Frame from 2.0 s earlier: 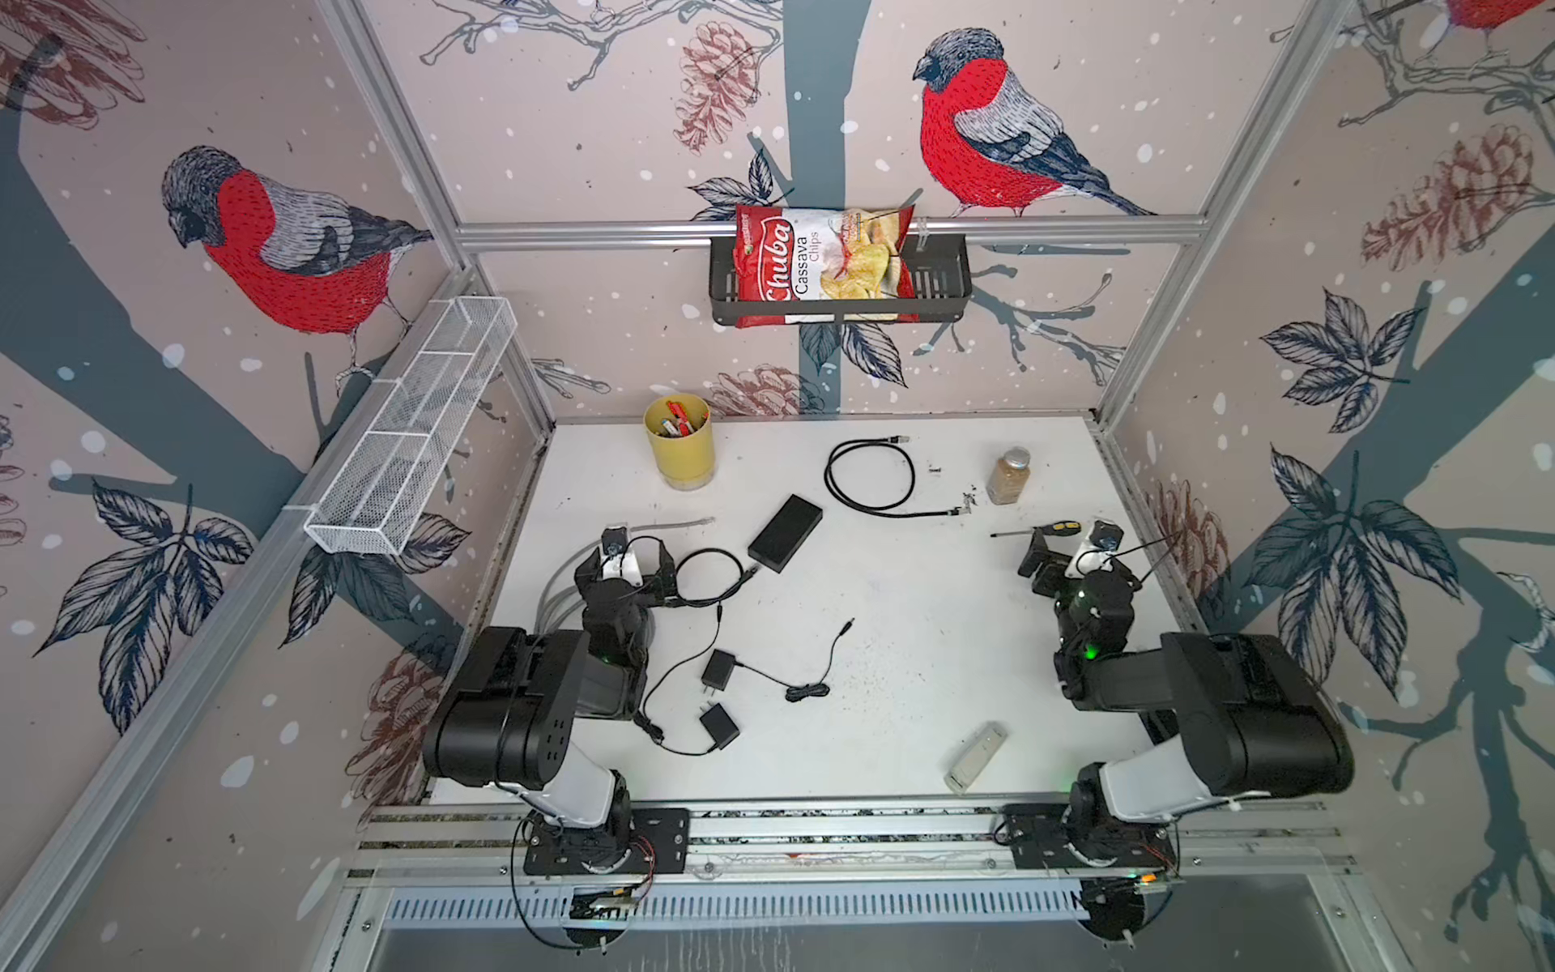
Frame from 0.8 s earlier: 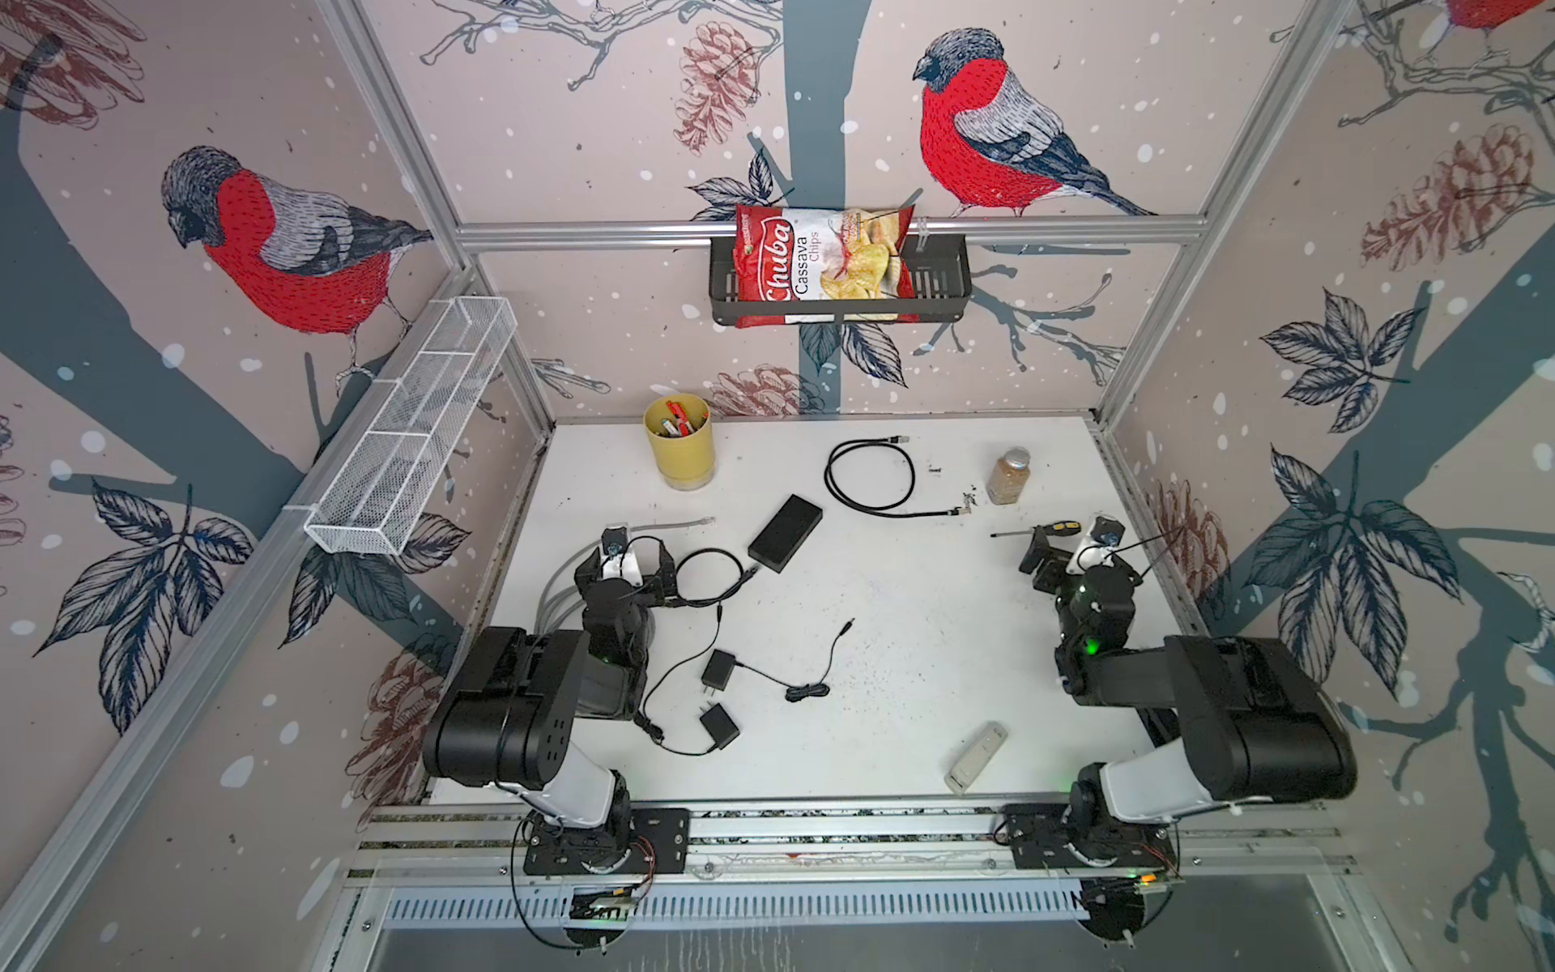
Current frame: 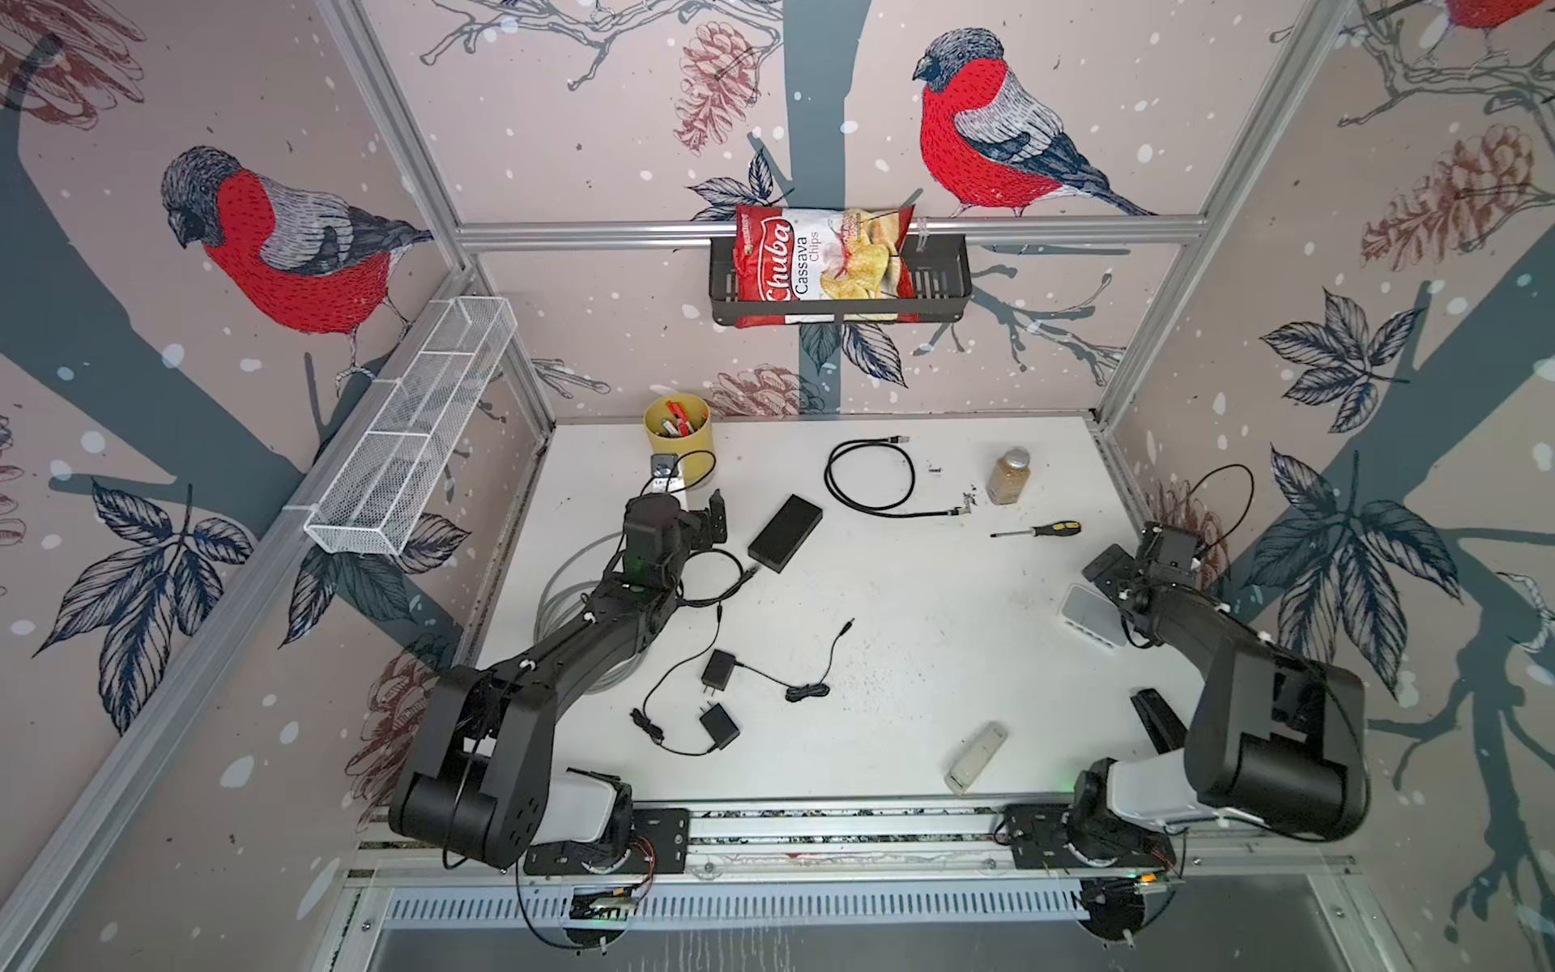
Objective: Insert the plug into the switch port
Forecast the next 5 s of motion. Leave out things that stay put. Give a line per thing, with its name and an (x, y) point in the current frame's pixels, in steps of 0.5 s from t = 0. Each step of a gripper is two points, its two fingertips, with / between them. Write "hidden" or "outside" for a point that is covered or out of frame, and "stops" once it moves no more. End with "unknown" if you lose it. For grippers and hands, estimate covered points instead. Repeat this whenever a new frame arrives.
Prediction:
white network switch: (1093, 615) (1050, 605) (940, 581) (935, 578) (935, 578) (940, 584) (944, 590) stops
robot's left gripper: (658, 493)/(714, 492) (703, 465)/(760, 470) (754, 484)/(808, 495) (896, 595)/(921, 613) (939, 635)/(959, 654) (929, 601)/(952, 616) (928, 619)/(951, 637) (923, 601)/(947, 616) (909, 575)/(935, 589) (829, 590)/(852, 598) (826, 627)/(844, 636)
robot's right gripper: (1105, 569)/(1152, 614) (1038, 569)/(1084, 606) (931, 536)/(974, 563) (926, 521)/(964, 530) (898, 531)/(932, 533) (896, 559)/(928, 559) (916, 559)/(953, 565) (924, 575)/(960, 584) (935, 578)/(972, 595) (949, 569)/(988, 587) (945, 564)/(985, 580)

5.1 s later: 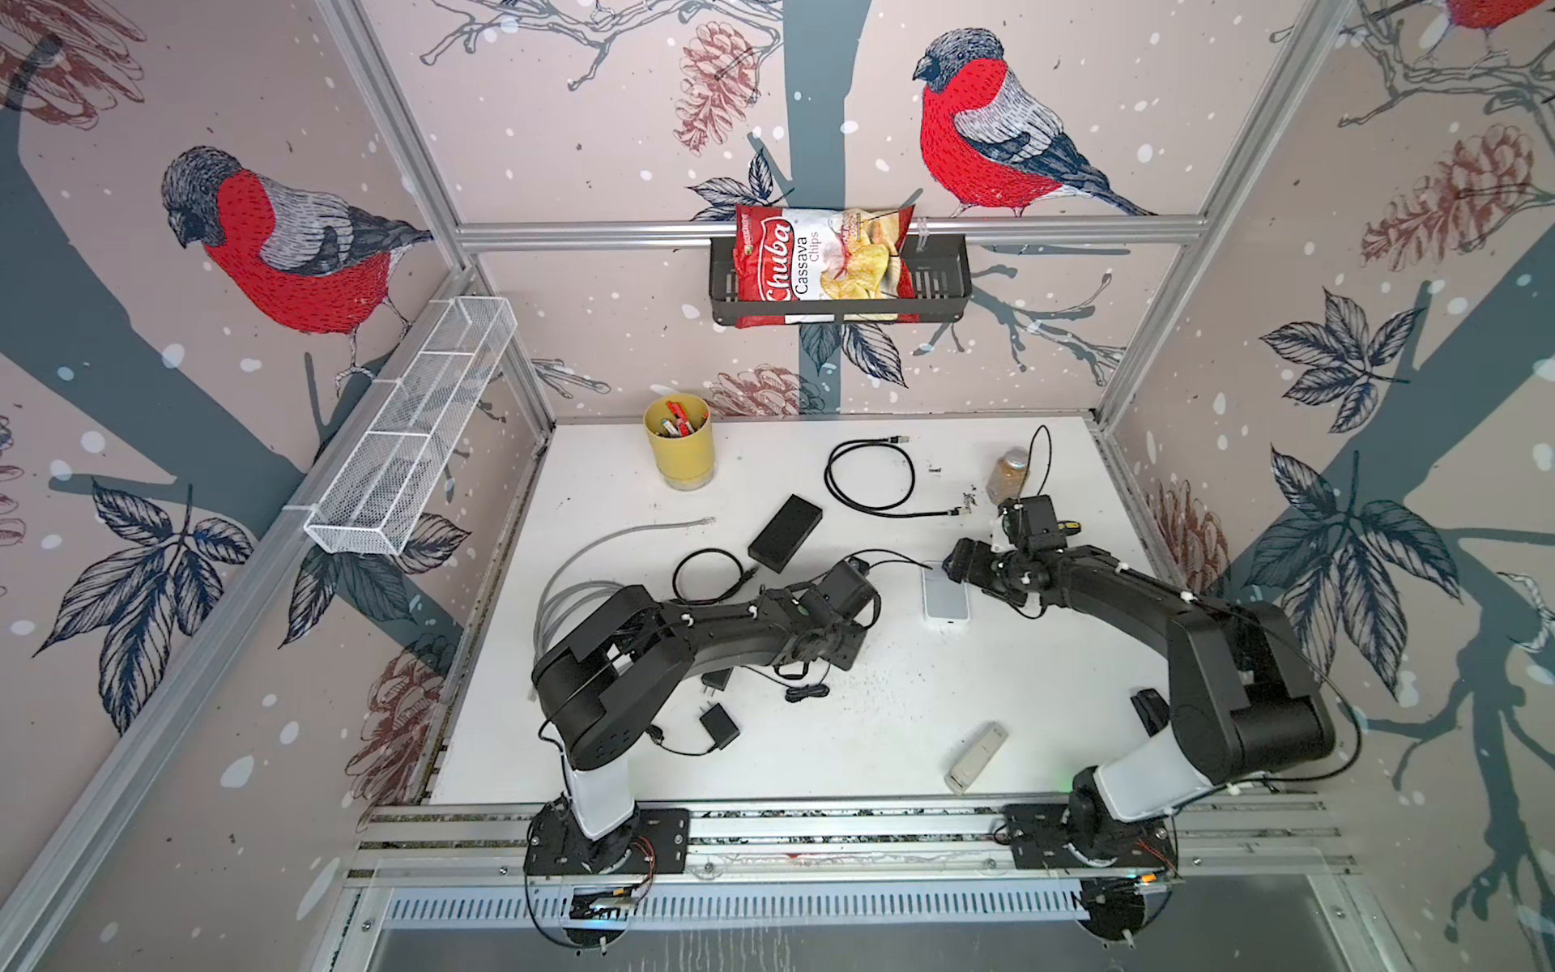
black power adapter with cable and plug: (777, 668) (778, 667) (786, 660) (800, 644) stops
robot's left gripper: (830, 629)/(849, 639) (849, 631)/(851, 632) (868, 603)/(870, 604) (886, 590)/(888, 591) (884, 593)/(885, 594) (875, 624)/(889, 636) (890, 621)/(898, 629) (894, 623)/(896, 625) (887, 598)/(889, 600) stops
robot's right gripper: (945, 565)/(985, 581) (947, 569)/(987, 585) (918, 561)/(947, 571) (898, 569)/(909, 577) (886, 573)/(893, 578) (936, 563)/(948, 573) (964, 569)/(976, 579) (962, 572)/(974, 582) (903, 575)/(916, 586) (891, 577)/(898, 585) (887, 580)/(891, 584)

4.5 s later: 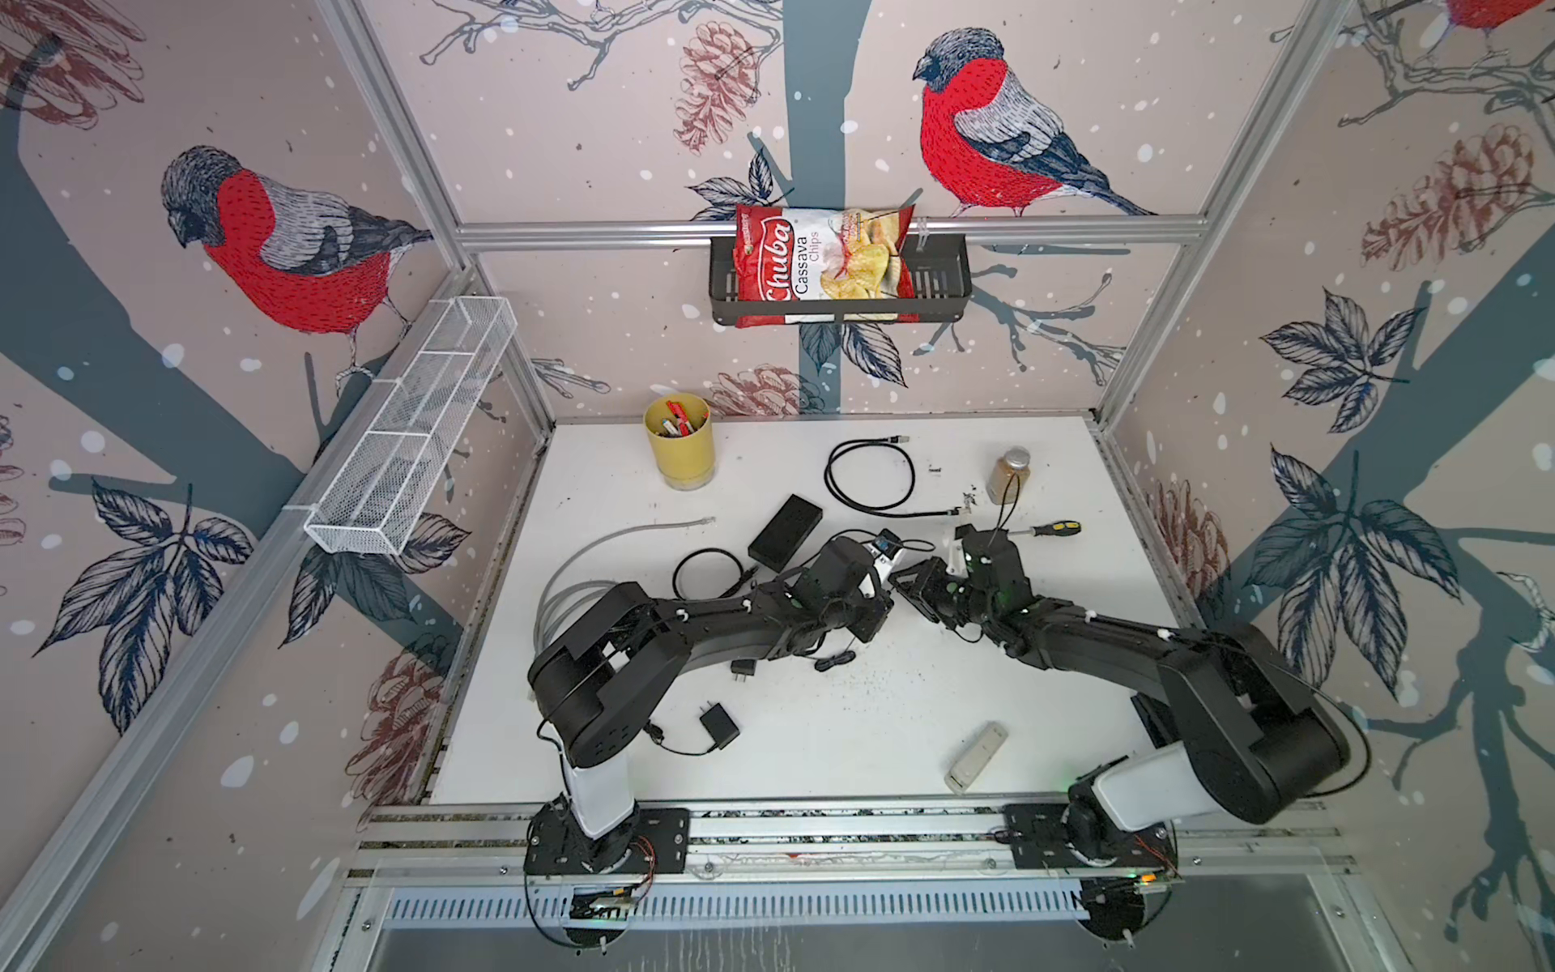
robot's left gripper: (882, 594)/(885, 596) (879, 596)/(882, 598) (879, 595)/(881, 597) (871, 592)/(883, 601) (874, 599)/(883, 606) (879, 602)/(881, 605) (882, 609)/(885, 611) (892, 621)/(895, 624) (890, 623)/(893, 625) (905, 625)/(908, 627) (905, 633)/(908, 636)
robot's right gripper: (891, 577)/(899, 585) (888, 580)/(891, 584) (884, 584)/(887, 588) (885, 586)/(886, 587) (886, 586)/(886, 587) (887, 586)/(887, 586) (929, 539)/(954, 557) (931, 562)/(986, 570) (922, 581)/(964, 586) (933, 571)/(964, 593) (916, 574)/(949, 610)

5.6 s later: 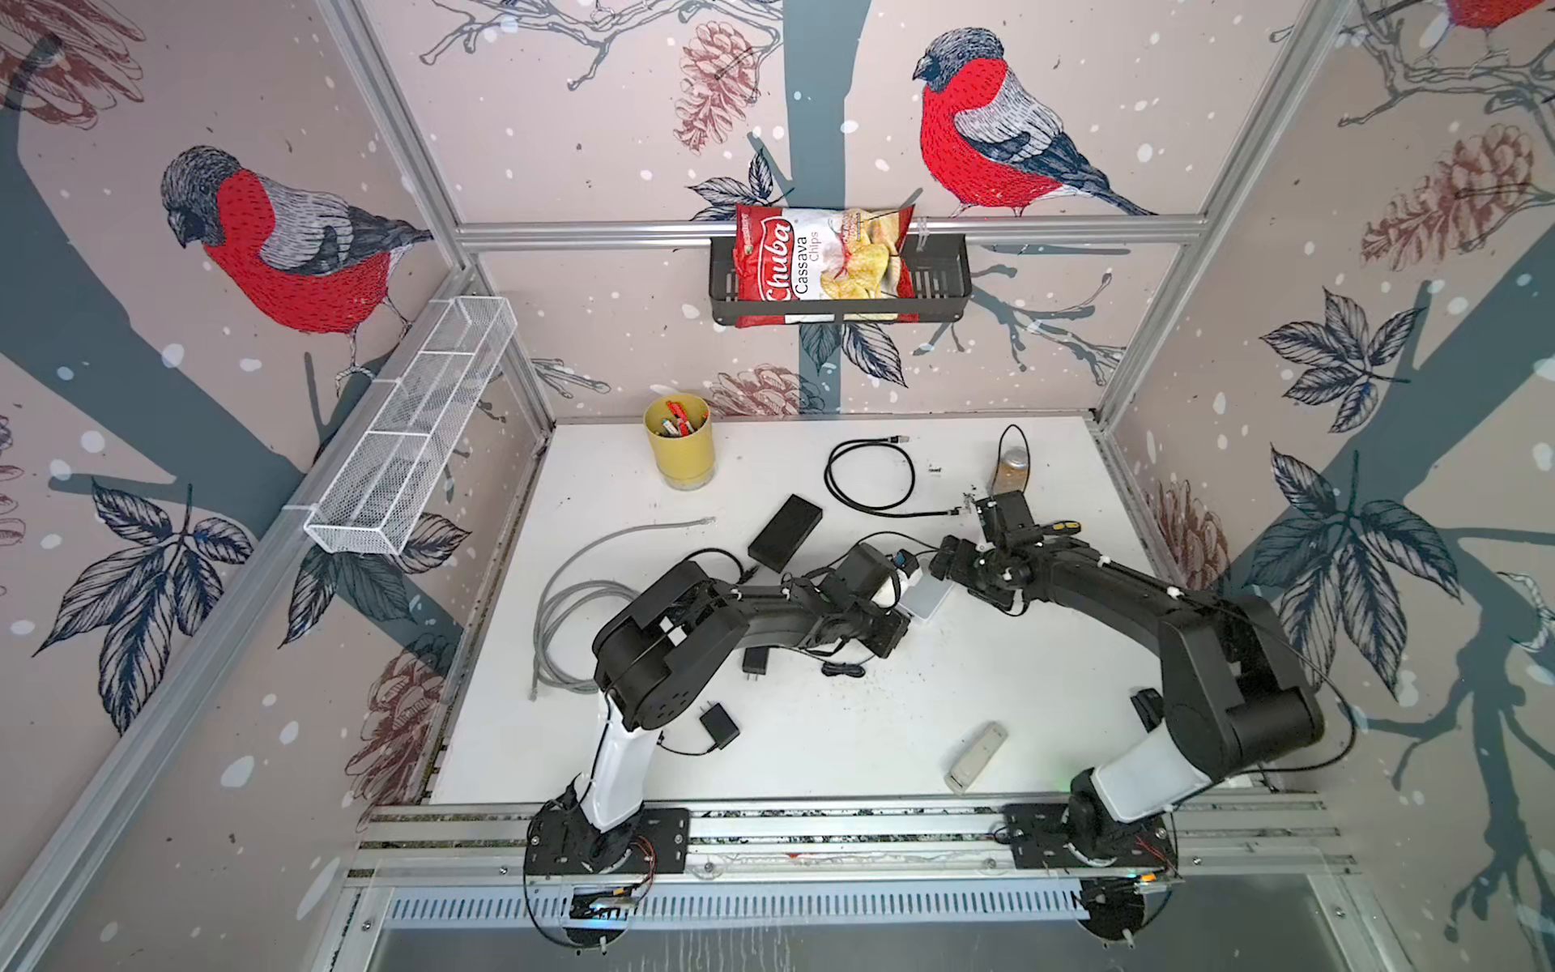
robot's left gripper: (900, 628)/(903, 630) (898, 628)/(901, 629) (900, 628)/(903, 629) (888, 605)/(891, 607) (890, 603)/(893, 604) (888, 601)/(891, 603) (878, 601)/(891, 607) (880, 605)/(887, 608) (886, 605)/(889, 606) (885, 610)/(887, 611) (895, 642)/(897, 643)
robot's right gripper: (933, 565)/(976, 587) (931, 569)/(976, 581) (931, 571)/(975, 580) (911, 569)/(928, 580) (893, 578)/(899, 584) (892, 583)/(895, 585) (894, 585)/(894, 586) (895, 586)/(895, 587) (895, 588)/(895, 588) (906, 564)/(920, 576) (955, 552)/(981, 565)

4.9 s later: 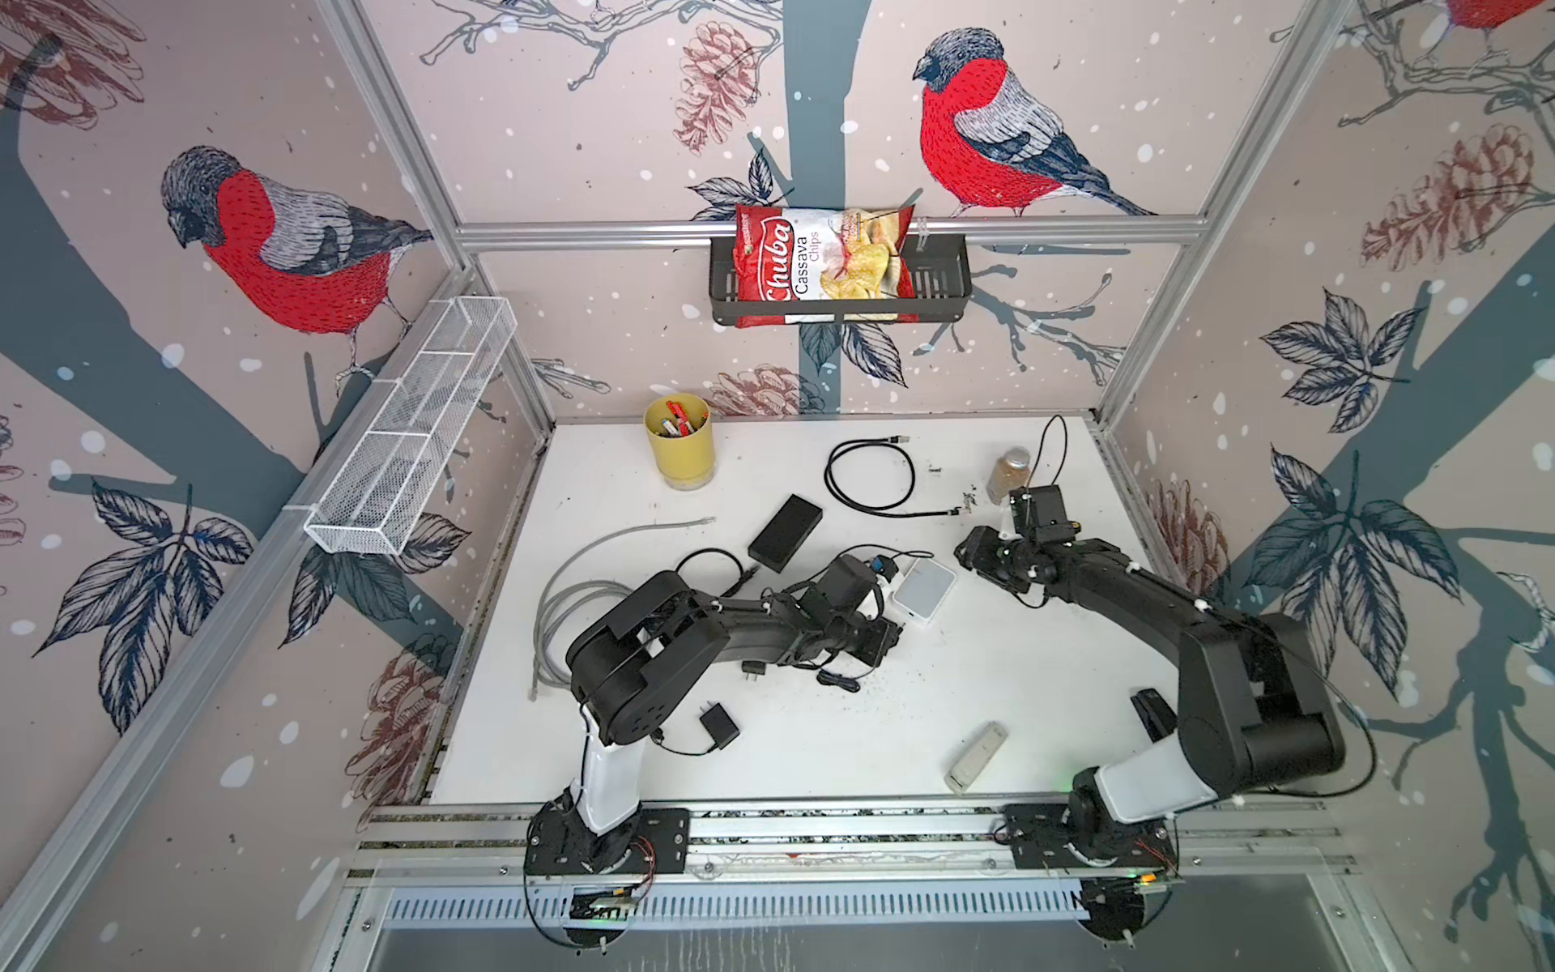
white network switch: (923, 588) (926, 586) (925, 586) (922, 586) (915, 588) (911, 590) (911, 590) (906, 588) (900, 588) stops
robot's right gripper: (956, 551)/(981, 565) (944, 546)/(972, 556) (936, 553)/(964, 560) (918, 562)/(946, 564) (907, 567)/(931, 564) (899, 571)/(921, 565) (899, 571)/(919, 565) (918, 574)/(945, 574) (913, 572)/(941, 571) (900, 579)/(920, 576) (894, 581)/(913, 576)

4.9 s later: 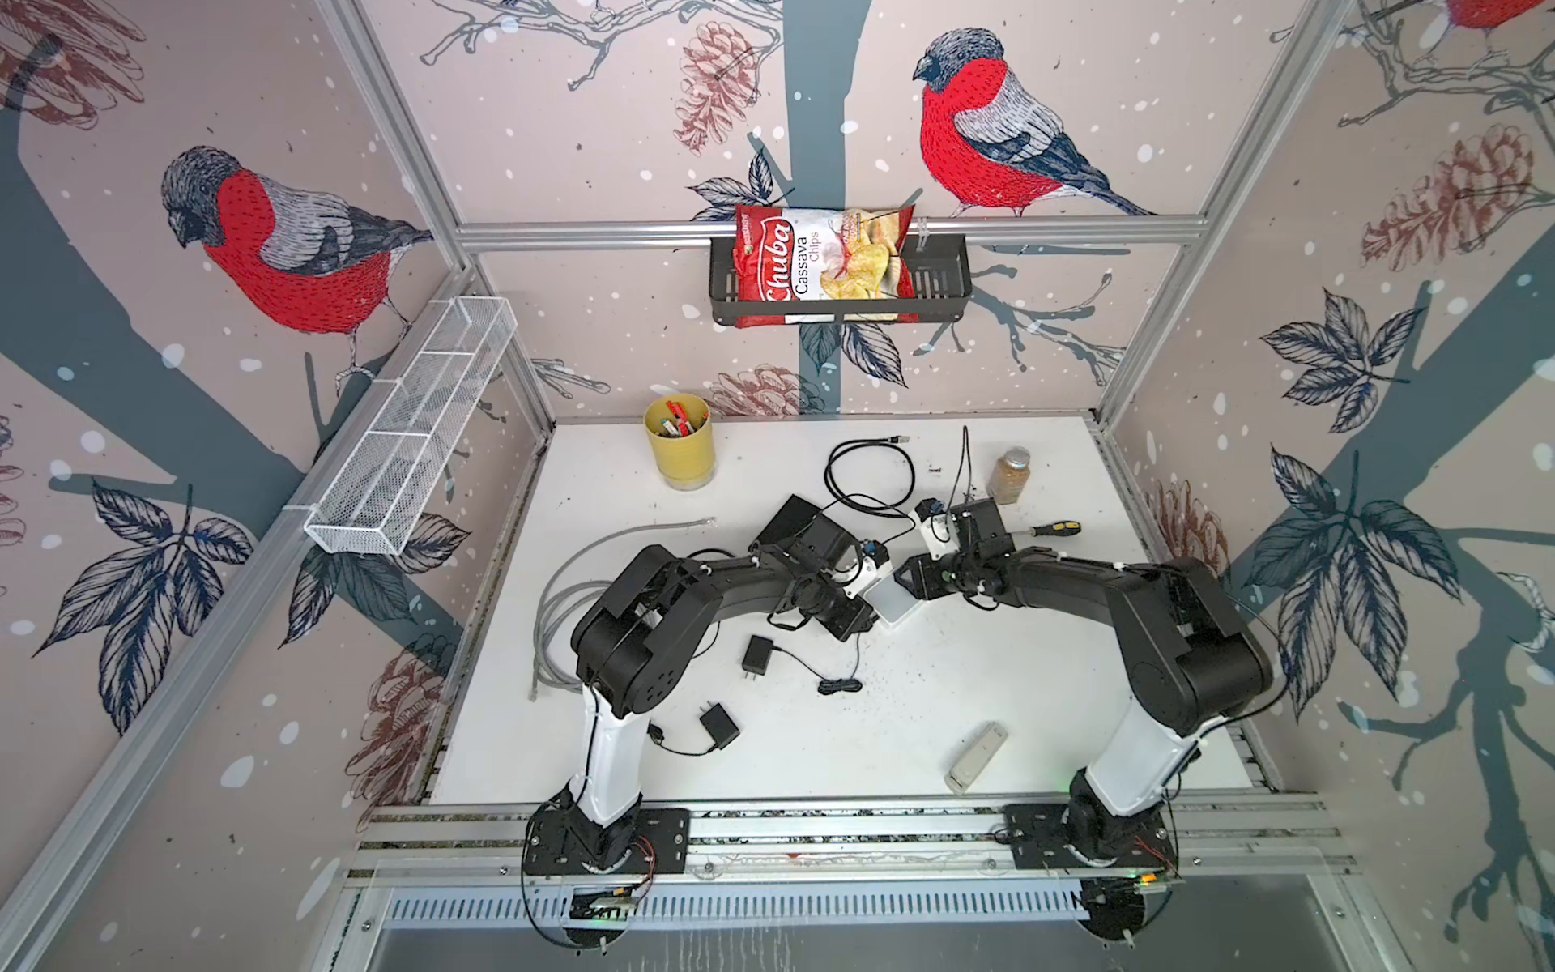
robot's left gripper: (867, 624)/(869, 626) (868, 626)/(870, 627) (871, 626)/(873, 627) (878, 626)/(880, 627) (870, 601)/(883, 608) (870, 557)/(892, 567) (852, 603)/(872, 616) (867, 611)/(879, 620) (880, 615)/(882, 617) stops
robot's right gripper: (895, 581)/(913, 576) (888, 578)/(906, 572) (888, 577)/(905, 571) (887, 574)/(905, 569) (906, 562)/(933, 563) (929, 565)/(960, 573) (930, 569)/(961, 578) (930, 567)/(960, 575) (925, 570)/(952, 577) (922, 563)/(949, 569) (912, 556)/(939, 559)

